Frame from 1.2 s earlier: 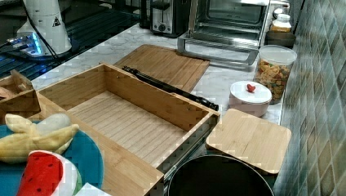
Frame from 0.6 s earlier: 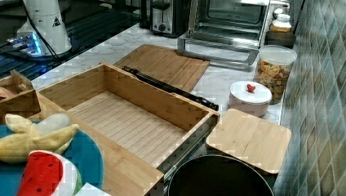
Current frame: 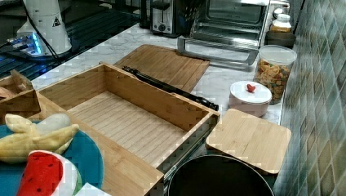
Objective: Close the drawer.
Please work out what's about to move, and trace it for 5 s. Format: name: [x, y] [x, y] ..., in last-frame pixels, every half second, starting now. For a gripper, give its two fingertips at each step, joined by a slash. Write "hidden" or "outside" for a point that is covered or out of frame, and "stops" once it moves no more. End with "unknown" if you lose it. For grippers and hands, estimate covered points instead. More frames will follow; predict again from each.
wooden drawer with black handle: [131, 114] [131, 114] [131, 114] [120, 121] [109, 128] [98, 135] [82, 146] [67, 156] [64, 158] stops
black robot gripper: [184, 32]/[187, 33] [178, 57]/[182, 58] [172, 82]/[176, 83] [163, 89]/[167, 91] [153, 96]/[157, 98] [142, 104]/[146, 106] [127, 115]/[131, 117] [111, 126]/[116, 127] [108, 128]/[112, 129] stops

